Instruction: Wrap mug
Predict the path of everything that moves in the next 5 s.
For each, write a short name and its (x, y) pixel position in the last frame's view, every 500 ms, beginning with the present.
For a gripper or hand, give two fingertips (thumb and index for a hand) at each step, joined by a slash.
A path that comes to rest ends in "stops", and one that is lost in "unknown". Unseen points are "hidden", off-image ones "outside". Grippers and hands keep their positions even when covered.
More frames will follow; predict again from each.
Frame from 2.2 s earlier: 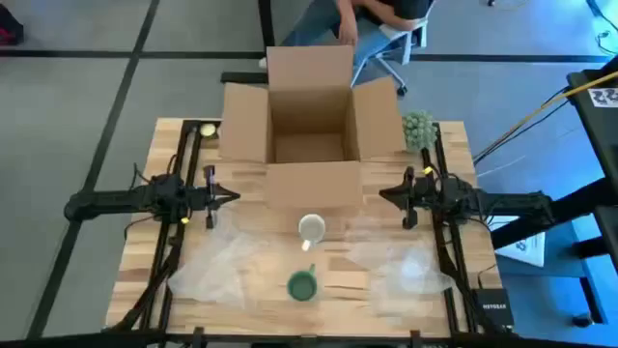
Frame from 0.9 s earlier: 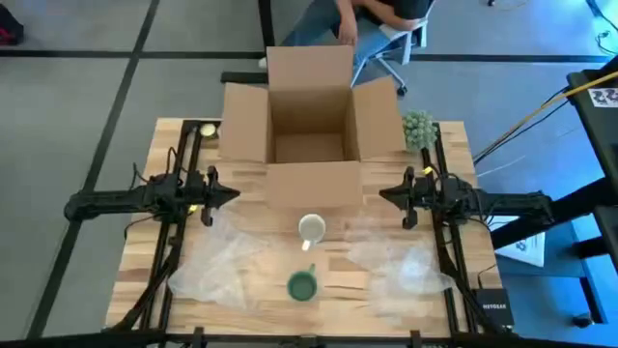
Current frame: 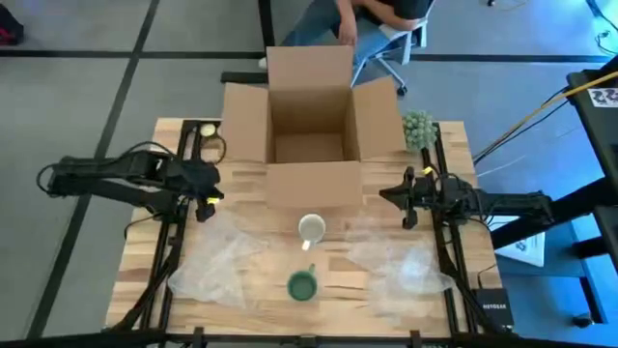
clear bubble wrap sheet: (217, 265) (217, 265) (217, 265) (222, 250) (227, 236) (231, 228) (236, 229) (240, 230) stops
left gripper: (224, 197)/(222, 193) (212, 212)/(209, 206) (200, 223)/(198, 218) (204, 211)/(203, 207) (209, 198)/(208, 195) (213, 193)/(212, 190) (218, 200)/(217, 197) (222, 207)/(221, 204) stops
right gripper: (379, 192)/(379, 194) (379, 192)/(379, 194) (379, 192)/(379, 194) (379, 192)/(379, 194) (379, 192)/(379, 194) (378, 193)/(378, 195) (376, 195)/(376, 197) (374, 197)/(374, 199) (361, 201)/(361, 209) (341, 206)/(342, 223) (321, 212)/(323, 237)

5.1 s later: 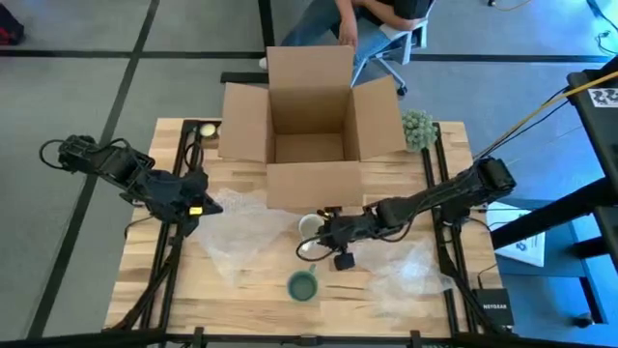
clear bubble wrap sheet: (241, 231) (241, 231) (244, 231) (243, 234) (243, 234) (243, 234) (243, 234) (243, 234) (249, 245) (252, 255) (252, 262)
white mug: (312, 229) (313, 230) (329, 222) (341, 216) stops
left gripper: (223, 212)/(222, 209) (224, 212)/(223, 209) (224, 212)/(223, 209) (222, 217)/(221, 214) (222, 217)/(221, 214) (222, 217)/(221, 214) (222, 217)/(221, 214) (222, 217)/(221, 214) (208, 240)/(207, 237) (198, 264)/(200, 261) (198, 282)/(200, 279)
right gripper: (317, 213)/(319, 240) (313, 220)/(318, 239) (319, 220)/(323, 237) (331, 218)/(335, 237) (318, 222)/(322, 242) (304, 225)/(308, 246) (291, 228)/(295, 251) (287, 227)/(293, 251) (299, 222)/(306, 246) (302, 220)/(308, 243) (296, 222)/(301, 245)

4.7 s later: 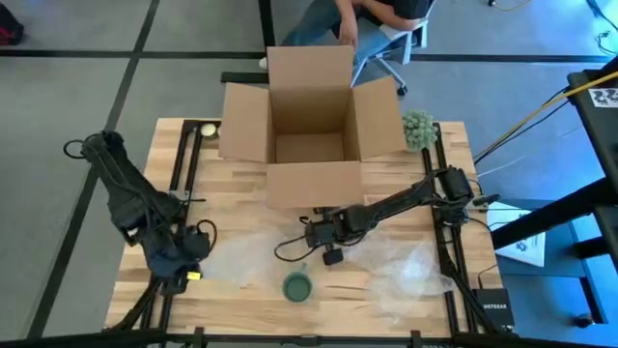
clear bubble wrap sheet: (253, 258) (251, 265) (258, 276) (261, 279) (261, 286) (262, 285) (260, 284) (258, 284) (250, 280) stops
white mug: (340, 212) (340, 212) hidden hidden hidden hidden hidden hidden hidden (351, 207) (351, 207)
left gripper: (196, 274)/(198, 271) (199, 287)/(201, 284) (206, 309)/(208, 306) (209, 320)/(210, 317) (201, 331)/(204, 327) (209, 313)/(221, 299) (233, 266)/(247, 250) (251, 230)/(260, 217) (247, 224)/(253, 215) stops
right gripper: (300, 219)/(306, 243) (294, 223)/(298, 246) (298, 206)/(303, 230) (297, 206)/(302, 230) (297, 206)/(302, 230) (297, 206)/(302, 230) (297, 206)/(302, 230) (295, 207)/(300, 231) (286, 204)/(291, 230) (272, 210)/(268, 237) (267, 215)/(265, 239)

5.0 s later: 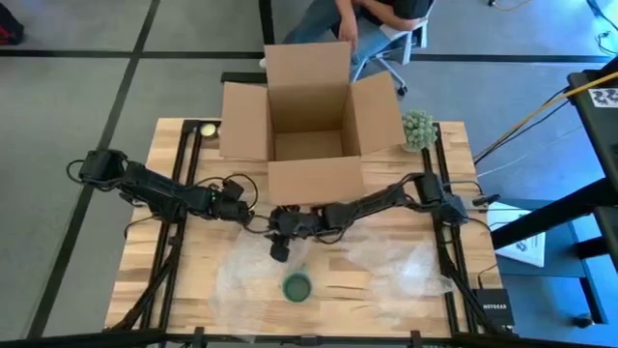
clear bubble wrap sheet: (250, 280) (250, 280) (247, 279) (250, 277) (251, 277) (251, 277) (251, 277) (251, 277) (251, 276) (250, 273) (248, 267)
green mug: (297, 285) (297, 285) (297, 286) (298, 287) (304, 292) (306, 293) (306, 293) (310, 287) (312, 280) (314, 274) (313, 265)
left gripper: (247, 222)/(251, 217) (247, 222)/(251, 217) (244, 224)/(248, 218) (238, 223)/(242, 217) (238, 223)/(242, 217) (238, 223)/(242, 217) (238, 222)/(242, 217) (240, 238)/(249, 228) (239, 237)/(248, 228) (238, 225)/(243, 219) (238, 228)/(242, 222)
right gripper: (267, 215)/(265, 239) (269, 207)/(264, 252) (268, 212)/(267, 257) (272, 224)/(273, 266) (277, 253)/(288, 300) (289, 225)/(296, 276) (295, 250)/(303, 282) (300, 260)/(306, 280) (304, 260)/(309, 274) (306, 254)/(311, 268) (304, 247)/(309, 260)

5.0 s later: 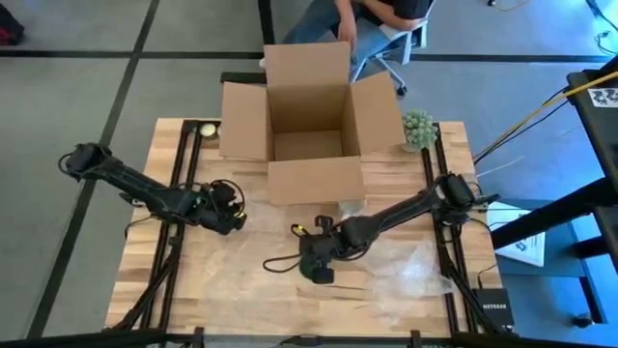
green mug: (313, 265) (321, 261) (289, 273) (272, 264) (255, 256) (250, 251) (248, 247) (243, 245) stops
left gripper: (238, 228)/(242, 222) (238, 228)/(242, 222) (237, 232)/(242, 225) (223, 245)/(231, 235) (209, 258)/(220, 245) (206, 262)/(219, 247) (209, 259)/(222, 241) (228, 242)/(228, 230) (236, 243)/(233, 233) stops
right gripper: (304, 247)/(309, 260) (308, 246)/(313, 259) (286, 253)/(291, 267) (270, 245)/(273, 258) (254, 237)/(256, 250) (249, 232)/(250, 246) (249, 226)/(251, 246) (259, 222)/(264, 251) (280, 261)/(288, 289) (276, 266)/(284, 295) (264, 254)/(270, 282)

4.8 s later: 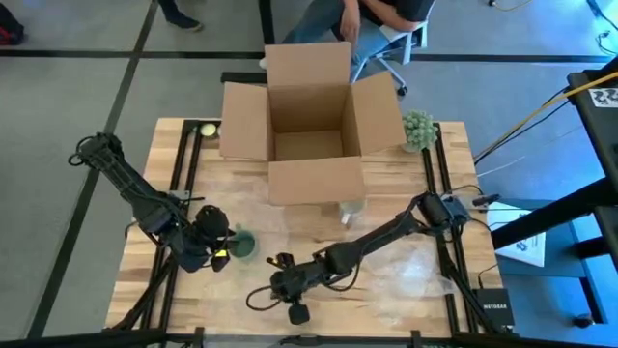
clear bubble wrap sheet: (248, 267) (246, 260) (244, 255) (244, 256) (245, 257) (247, 262) (247, 263) (247, 263) (247, 262) (245, 259) (240, 251)
left gripper: (238, 243)/(236, 233) (238, 245)/(236, 235) (238, 252)/(238, 239) (240, 261)/(239, 246) (242, 265)/(237, 252) (241, 268)/(237, 256) (242, 267)/(238, 255) (244, 265)/(240, 253) (245, 265)/(240, 253) (244, 266)/(240, 255) (242, 261)/(237, 250)
right gripper: (267, 260)/(274, 293) (259, 245)/(263, 266) (253, 233)/(254, 245) (254, 233)/(255, 248) (258, 235)/(261, 256) (277, 251)/(286, 280) (279, 264)/(289, 290) (276, 276)/(286, 298) (269, 278)/(277, 295) (259, 272)/(265, 287) (252, 245)/(255, 258)
seated person's hand: (358, 35)/(353, 44) (361, 30)/(358, 39) (364, 27)/(361, 35) (364, 27)/(360, 36) (364, 26)/(361, 35) (367, 21)/(364, 30) (366, 22)/(363, 31) (365, 25)/(362, 34) outside outside outside

